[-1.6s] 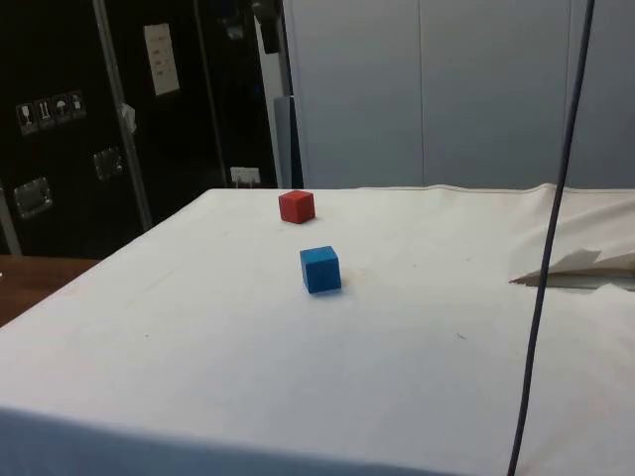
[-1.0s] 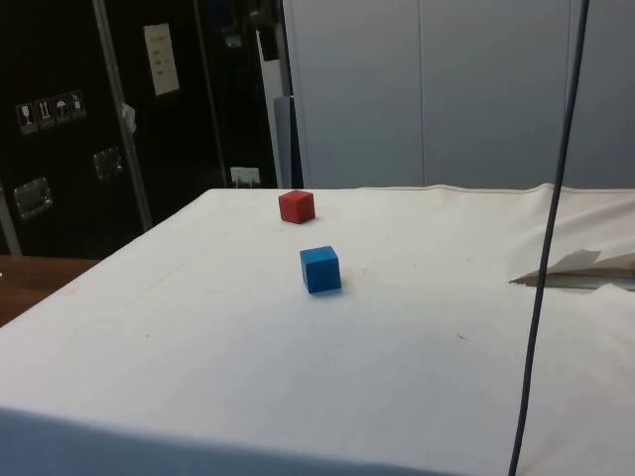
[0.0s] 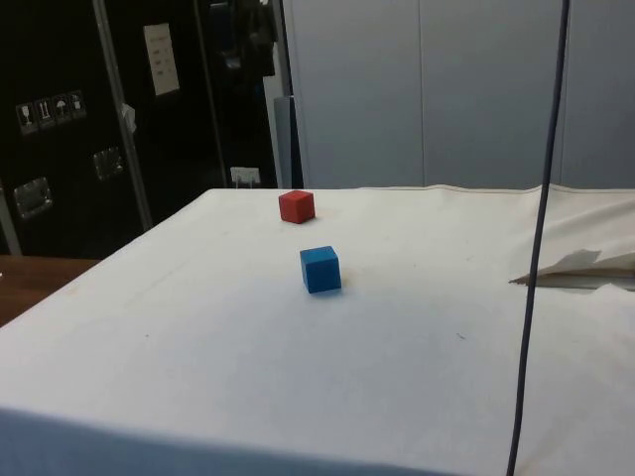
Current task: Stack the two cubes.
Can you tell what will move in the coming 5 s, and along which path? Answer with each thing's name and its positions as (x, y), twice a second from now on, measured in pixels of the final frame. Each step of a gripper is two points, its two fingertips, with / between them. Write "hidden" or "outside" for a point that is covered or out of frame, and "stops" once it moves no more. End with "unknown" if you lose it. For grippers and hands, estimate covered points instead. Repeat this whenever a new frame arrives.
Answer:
robot gripper: (238, 92)/(268, 75) (244, 108)/(271, 90) (251, 124)/(276, 106) (259, 142)/(284, 122) (267, 160)/(291, 139) (271, 174)/(297, 154) (276, 184)/(303, 164) (279, 192)/(305, 174) (279, 198)/(306, 181) (281, 204)/(305, 187) (284, 209)/(305, 192)

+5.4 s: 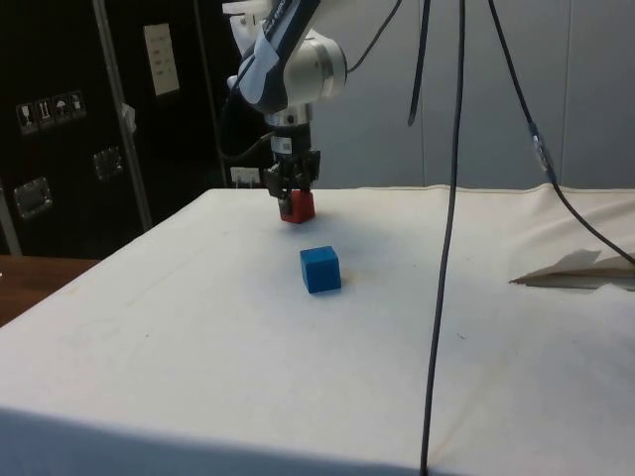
red cube: (297, 206) (295, 201) (295, 187) (296, 171) (299, 157) (305, 148) (312, 141) (316, 141) (319, 145) (324, 150) (328, 155)
robot gripper: (287, 213)/(305, 196) (285, 208)/(303, 191) (285, 193)/(303, 177) (286, 177)/(305, 161) (289, 163)/(308, 148) (296, 152)/(315, 138) (303, 146)/(322, 131) (306, 147)/(326, 131) (310, 152)/(329, 135) (315, 157)/(334, 140) (318, 162)/(338, 145)

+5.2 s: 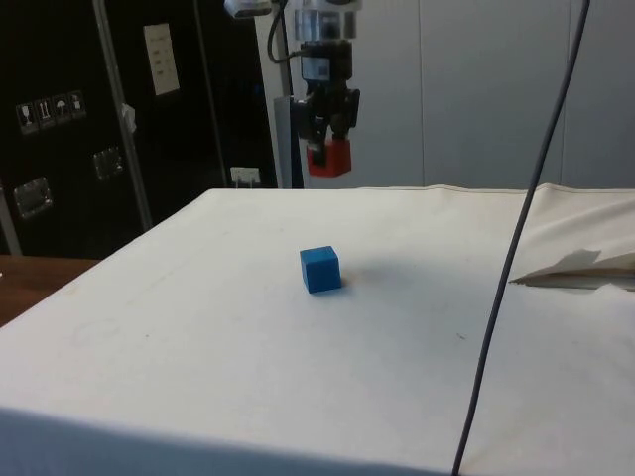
red cube: (328, 158) (326, 167) (323, 176) (320, 195) (318, 212) (315, 228) (313, 236) stops
robot gripper: (319, 165)/(339, 148) (316, 175)/(337, 156) (313, 184)/(334, 164) (309, 204)/(332, 182) (305, 221)/(330, 198) (302, 237)/(327, 214) (298, 244)/(327, 221) (293, 245)/(329, 222) (289, 246)/(330, 224) (283, 228)/(328, 207) (277, 205)/(324, 186)

